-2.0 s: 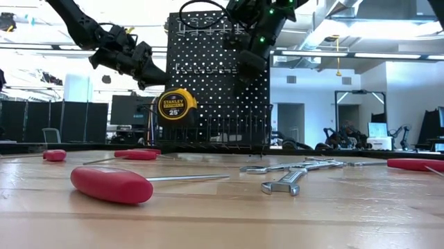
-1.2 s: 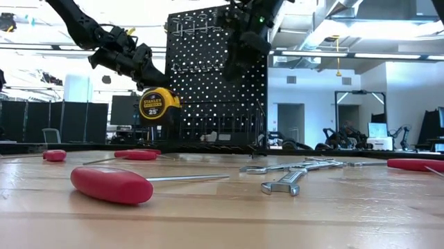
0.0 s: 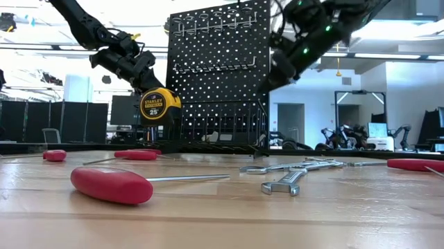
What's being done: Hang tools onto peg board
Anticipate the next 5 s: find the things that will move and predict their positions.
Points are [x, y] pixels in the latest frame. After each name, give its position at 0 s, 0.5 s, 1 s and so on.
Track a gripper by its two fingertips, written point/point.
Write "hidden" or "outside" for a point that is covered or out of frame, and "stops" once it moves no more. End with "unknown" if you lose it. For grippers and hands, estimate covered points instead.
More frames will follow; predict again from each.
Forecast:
yellow and black tape measure: [160, 107] [169, 107] [187, 109] stops
robot's left gripper: [166, 96]/[167, 92] [168, 97]/[169, 94] [172, 97]/[173, 95] [169, 100]/[171, 97] [171, 97]/[173, 95] [168, 102]/[170, 100] [154, 94]/[156, 91] [136, 90]/[139, 88] [128, 90]/[132, 89] [116, 96]/[117, 97] [36, 134]/[30, 133]
robot's right gripper: [256, 92]/[258, 92] [257, 101]/[258, 100] [262, 102]/[264, 101] [267, 83]/[268, 82] [262, 101]/[264, 100] [265, 99]/[266, 98] [277, 79]/[278, 79] [313, 78]/[312, 78] [286, 91]/[280, 91] [254, 94]/[248, 93] [251, 97]/[246, 96]

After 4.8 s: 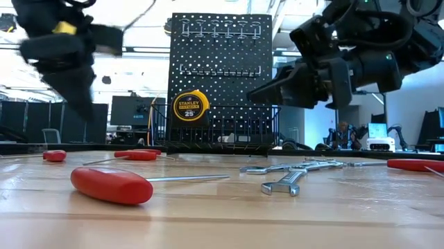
red T-handle hex key: [50, 156] [50, 156] [59, 146] [106, 92] [136, 72] [155, 76] [174, 79] [178, 79] [178, 80] [178, 80] hidden
robot's left gripper: [95, 123]/[94, 123] [19, 145]/[11, 151] [43, 170]/[43, 171] [113, 111]/[113, 111] [133, 67]/[133, 67] [136, 64]/[136, 64] [149, 66]/[146, 65] [178, 52]/[178, 51] [177, 67]/[178, 67] [178, 66]/[178, 66] [178, 31]/[179, 31]
robot's right gripper: [251, 98]/[246, 96] [251, 98]/[247, 97] [251, 97]/[246, 96] [228, 80]/[223, 78] [181, 39]/[168, 33] [146, 51]/[143, 49] [178, 74]/[178, 74] [181, 75]/[180, 75] [181, 74]/[181, 75] [190, 80]/[188, 80] [257, 90]/[255, 91]

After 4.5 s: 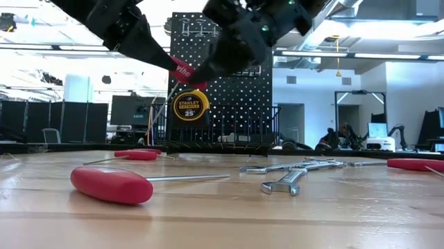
red T-handle hex key: [178, 80] hidden hidden hidden hidden hidden hidden [184, 10] [184, 15] [184, 20] [184, 21]
robot's left gripper: [178, 66]/[178, 66] [178, 31]/[179, 31] outside outside outside outside outside [179, 2]/[180, 2] outside [156, 12]/[157, 11] [126, 84]/[128, 83]
robot's right gripper: [190, 80]/[188, 80] [257, 90]/[255, 91] [250, 70]/[248, 74] [250, 75]/[248, 78] stops

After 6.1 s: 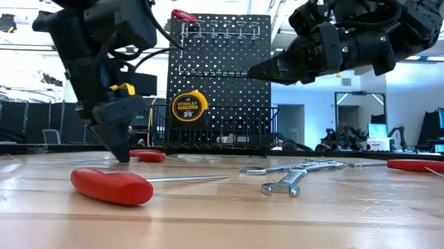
red T-handle hex key: [137, 157] [149, 122] [161, 88] [173, 61] [180, 66] [184, 83] [187, 98] stops
robot's left gripper: [124, 169]/[125, 170] [134, 146]/[134, 146] [156, 78]/[156, 78] [157, 76]/[157, 76] [166, 75]/[166, 75] [162, 95]/[158, 89] [182, 49]/[177, 41] [203, 79]/[201, 74] [208, 81]/[208, 79] [194, 77]/[194, 74] [189, 81]/[189, 79]
robot's right gripper: [250, 71]/[248, 74] [252, 70]/[249, 73] [239, 37]/[229, 41] [189, 57]/[183, 57] [184, 65]/[181, 65] [188, 85]/[186, 86] [190, 97]/[189, 97] stops

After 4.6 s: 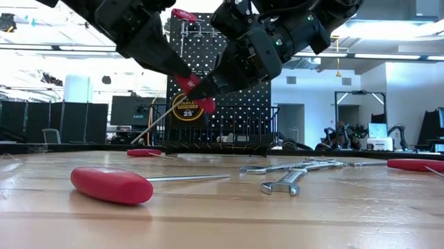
red T-handle hex key: [187, 96] [188, 98] [195, 74] [210, 10] hidden hidden hidden hidden hidden [201, 2] [200, 8]
robot's left gripper: [193, 77]/[193, 74] [189, 81]/[189, 78] [190, 78]/[190, 77] outside outside outside outside outside outside outside outside
robot's right gripper: [190, 96]/[189, 96] [190, 97]/[190, 97] [218, 121]/[214, 120] [249, 140]/[248, 136] [238, 129]/[239, 127] stops

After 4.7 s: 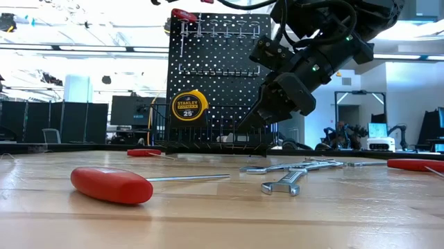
red T-handle hex key: [201, 2] [199, 13] [198, 20] stops
red T-handle hex key: [146, 153] [146, 153] [146, 153] [146, 153] [146, 153] [146, 153] [148, 153] [140, 132] [178, 41] hidden hidden
robot's left gripper: outside outside [160, 27]/[160, 29] [120, 112]/[124, 114] [126, 137]/[132, 140] [137, 153]/[142, 158] [142, 162]/[144, 164] [131, 157]/[130, 157] [182, 37]/[182, 40] outside outside

